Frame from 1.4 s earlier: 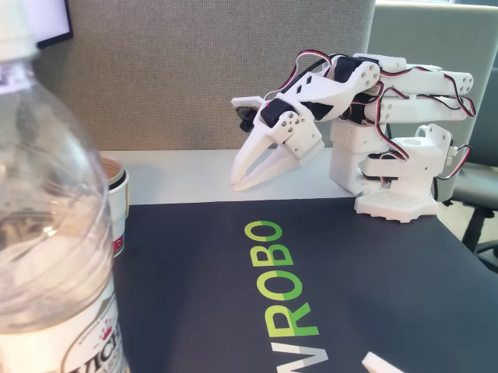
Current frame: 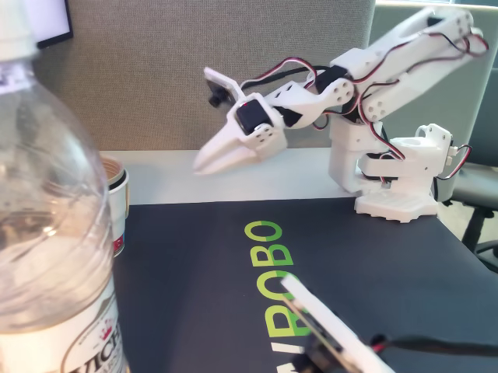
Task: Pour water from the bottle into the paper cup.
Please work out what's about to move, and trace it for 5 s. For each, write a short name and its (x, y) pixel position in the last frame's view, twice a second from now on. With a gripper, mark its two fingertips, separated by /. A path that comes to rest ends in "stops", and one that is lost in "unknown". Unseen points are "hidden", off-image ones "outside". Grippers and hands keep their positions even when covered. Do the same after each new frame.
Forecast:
clear plastic water bottle: (48, 229) (48, 229) (48, 229) (48, 229) hidden hidden hidden hidden (109, 37) (111, 43) (116, 54)
white stacked paper cup: (95, 207) (95, 207) (94, 207) (102, 204) (156, 185) (209, 165) (208, 163) (212, 165) (219, 172) (218, 176) (212, 178)
left gripper: outside outside outside (27, 371)/(66, 260) outside outside outside outside (31, 27)/(86, 8) (33, 36)/(86, 13) (36, 49)/(88, 21)
right gripper: (195, 170)/(198, 173) (194, 203)/(189, 195) (153, 223)/(150, 203) (111, 228)/(109, 198) (171, 211)/(147, 187) (230, 194)/(185, 176) (230, 192)/(184, 175) (236, 196)/(186, 179) (247, 203)/(191, 186) (248, 208)/(190, 191) (242, 210)/(186, 192)

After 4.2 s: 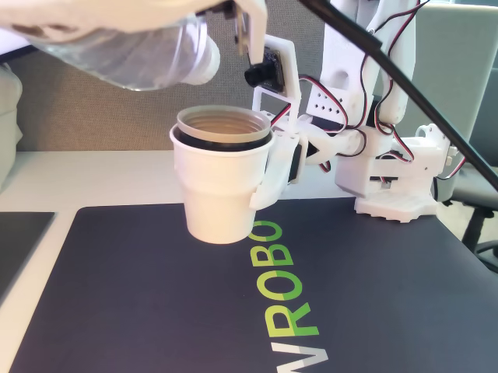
clear plastic water bottle: (109, 37) (113, 48) (117, 58) (121, 67) (123, 73) (124, 77) (123, 74) stops
white stacked paper cup: (222, 174) (216, 177) (210, 179) (205, 181) (204, 182) (202, 184) (200, 185) (198, 187) (194, 188) (194, 186) (201, 188)
left gripper: (31, 27)/(86, 8) (34, 41)/(87, 16) (37, 55)/(88, 24) (39, 68)/(90, 33) (41, 77)/(92, 40) (42, 83)/(93, 46) (39, 79)/(91, 42) (36, 75)/(88, 39) stops
right gripper: (251, 206)/(193, 190) (245, 209)/(189, 191) (239, 211)/(184, 193) (234, 214)/(180, 194) (231, 215)/(178, 196) (229, 217)/(176, 197) (226, 219)/(174, 199) (224, 221)/(172, 201) (219, 223)/(169, 202) (218, 221)/(169, 200) (225, 223)/(174, 203)

